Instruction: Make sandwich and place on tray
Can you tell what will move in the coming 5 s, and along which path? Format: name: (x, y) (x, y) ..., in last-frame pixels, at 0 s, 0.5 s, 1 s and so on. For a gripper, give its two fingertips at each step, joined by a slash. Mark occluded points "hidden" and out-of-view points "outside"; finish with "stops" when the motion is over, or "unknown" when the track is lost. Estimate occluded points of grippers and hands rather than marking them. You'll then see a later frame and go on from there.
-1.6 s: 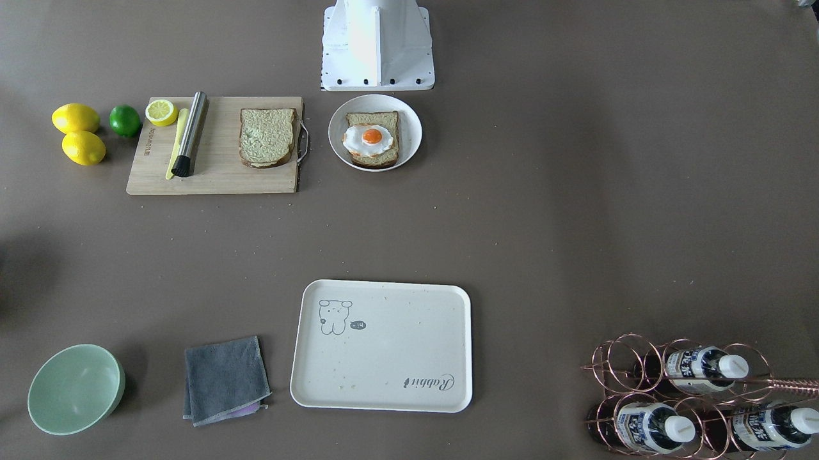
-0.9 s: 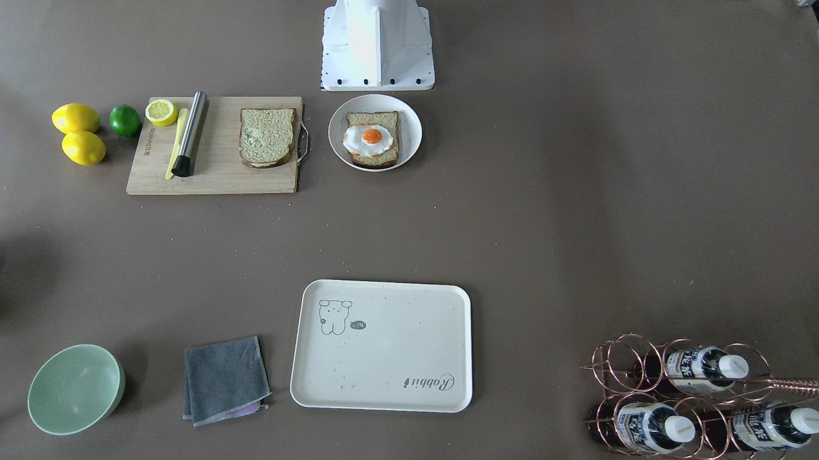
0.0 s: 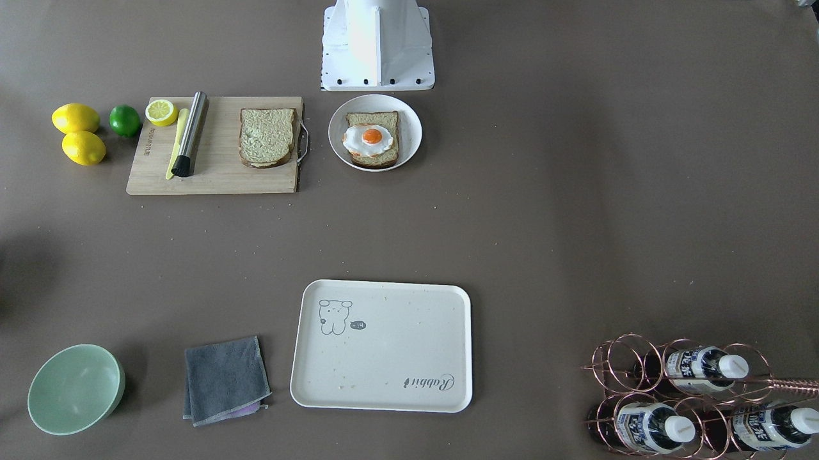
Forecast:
robot's left gripper: outside outside outside outside outside/(810, 188) (797, 188)/(751, 187) (728, 184)/(689, 182) (715, 182)/(678, 181) stops
robot's right gripper: outside outside outside outside (34, 209)/outside (140, 187)/(90, 198) (243, 142)/(200, 153) (264, 133)/(223, 144) (256, 133)/(217, 145) (255, 135)/(220, 145) (256, 135)/(227, 144)

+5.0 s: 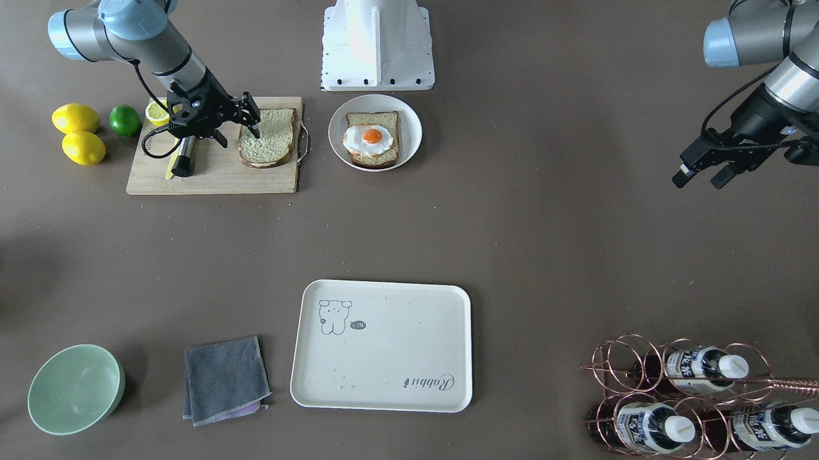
plain bread slice: (267, 137) (272, 133) (277, 129) (302, 125) (349, 123) (369, 124) stops
robot's left gripper: (716, 184)/(679, 182) (717, 183)/(680, 182) (717, 184)/(680, 183) (717, 184)/(680, 183) (719, 186)/(683, 185) (723, 189)/(686, 189) (723, 189)/(686, 190) (722, 189)/(684, 190) (676, 193)/(639, 193) (569, 189)/(532, 188) (503, 158)/(469, 155)
robot's right gripper: (256, 135)/(227, 144) (246, 141)/(242, 142) (252, 133)/(249, 134) (275, 126)/(273, 126) (334, 128)/(333, 129) (347, 124)/(346, 125) (348, 128)/(346, 129) (359, 124)/(338, 134) (337, 130)/(302, 147) (257, 154)/(221, 167) (211, 159)/(176, 170)

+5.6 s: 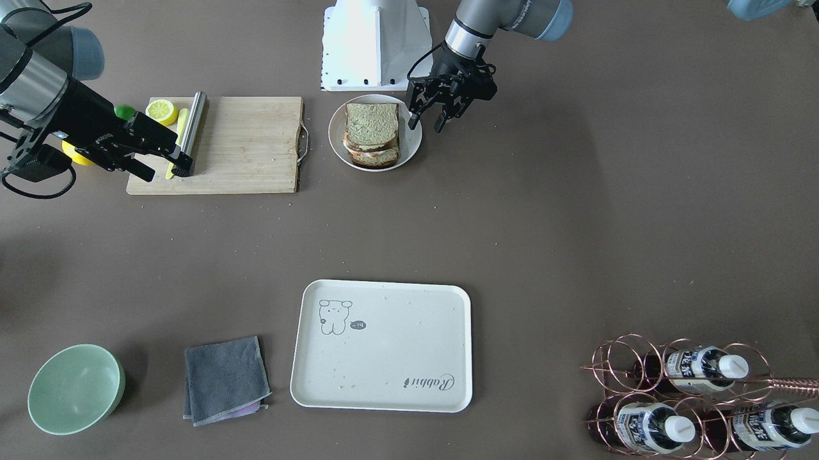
plain bread slice: (372, 127) (372, 127) (372, 127) (371, 127) (372, 135) (379, 163) (387, 191) (393, 218) (388, 274) (378, 341) (383, 346)
round white plate: (375, 133) (375, 133) (375, 133) (374, 134) (376, 141) (385, 169) (394, 197) (401, 223) (397, 279) (389, 347) (393, 351)
browned bread slice: (372, 139) (372, 139) (372, 139) (372, 141) (375, 149) (384, 179) (394, 208) (401, 236) (398, 291) (390, 356) (394, 360)
fried egg: (369, 139) (369, 139) (368, 139) (368, 140) (369, 148) (378, 177) (387, 207) (394, 234) (391, 289) (382, 355) (386, 359)
robot's left gripper: (437, 130)/(413, 127) (430, 126)/(407, 123) (430, 128)/(409, 126) (427, 130)/(413, 129) (419, 128)/(418, 128) (417, 126)/(417, 126) (443, 178)/(442, 178) (448, 240)/(448, 240) (435, 291)/(434, 291) (434, 311)/(434, 312) (441, 314)/(434, 318)

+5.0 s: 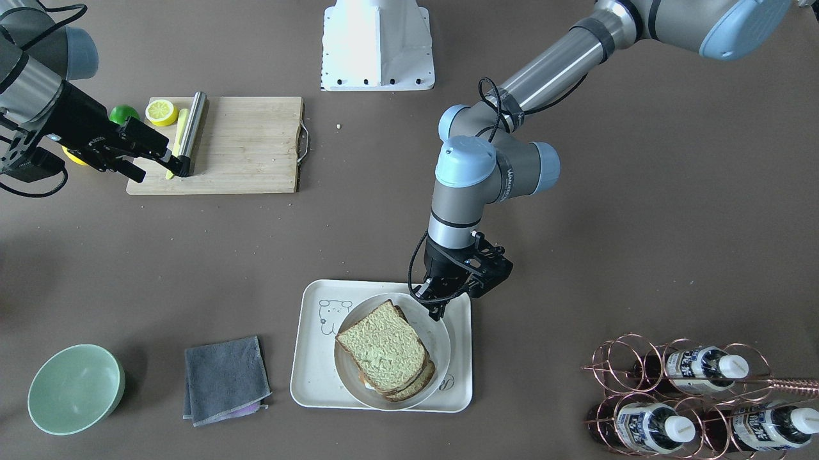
robot's left gripper: (441, 314)/(434, 318) (461, 299)/(433, 316) (507, 247)/(472, 263) (610, 200)/(567, 211) (763, 186)/(709, 191) outside outside outside stops
robot's right gripper: (181, 169)/(146, 177) (180, 167)/(145, 176) (167, 172)/(132, 180) (117, 191)/(73, 199) (16, 211)/outside outside outside outside stops

